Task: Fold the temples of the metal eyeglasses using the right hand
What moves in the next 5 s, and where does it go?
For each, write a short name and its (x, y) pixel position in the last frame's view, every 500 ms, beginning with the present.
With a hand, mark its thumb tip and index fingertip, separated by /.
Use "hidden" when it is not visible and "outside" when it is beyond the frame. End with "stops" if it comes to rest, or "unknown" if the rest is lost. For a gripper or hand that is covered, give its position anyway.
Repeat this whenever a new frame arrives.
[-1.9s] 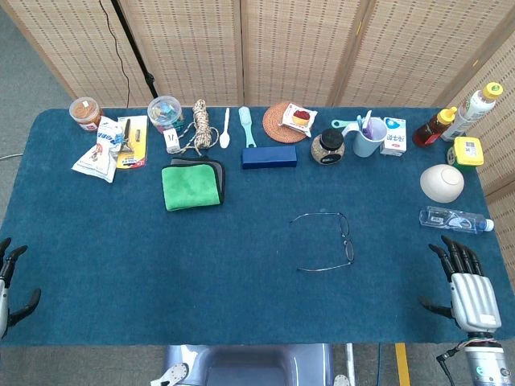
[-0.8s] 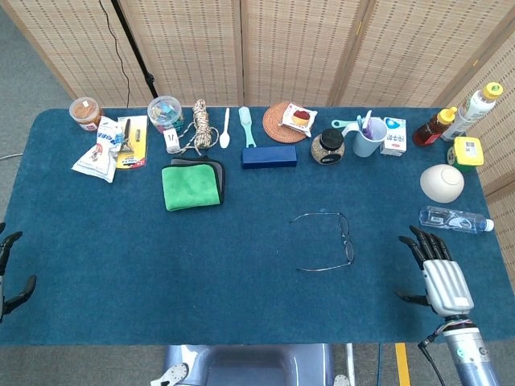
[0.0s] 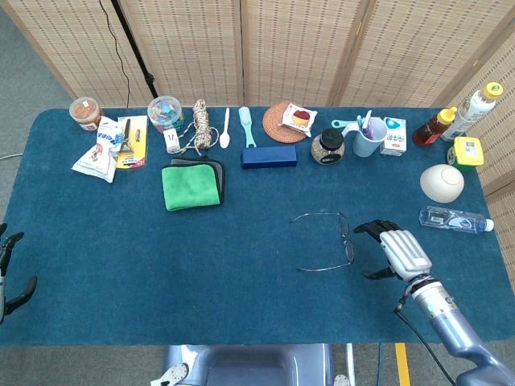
metal eyeglasses: (332, 241) (332, 241) (332, 241) (332, 241) (322, 247) (310, 259) (310, 259) (310, 259) (310, 259) (308, 260) (305, 259)
right robot hand: (362, 274)/(354, 232) (352, 269)/(343, 231) (356, 261)/(348, 226) (360, 254)/(350, 220) (347, 258)/(334, 225) (332, 266)/(311, 224) (351, 274)/(329, 228) (353, 282)/(333, 237) (346, 284)/(327, 241) (337, 282)/(321, 242) (330, 277)/(318, 240)

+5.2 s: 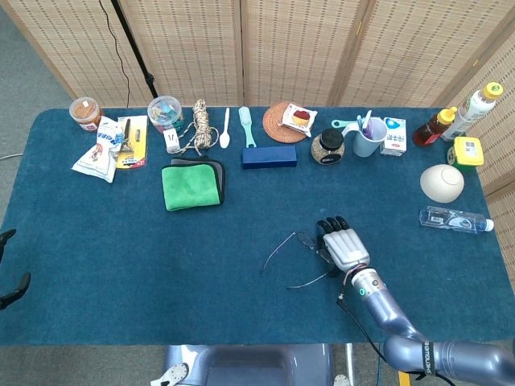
metal eyeglasses: (304, 257) (304, 253) (309, 251) (312, 251) (312, 253) (312, 253) (314, 252) (318, 249) (319, 243) (319, 239) (319, 239)
right robot hand: (328, 275)/(317, 240) (324, 268)/(319, 232) (334, 257)/(326, 226) (323, 260)/(310, 228) (298, 269)/(280, 230) (281, 269)/(262, 226) (282, 265)/(267, 223) (310, 262)/(295, 224) (335, 257)/(325, 226) (345, 256)/(338, 217) (358, 259)/(355, 210)

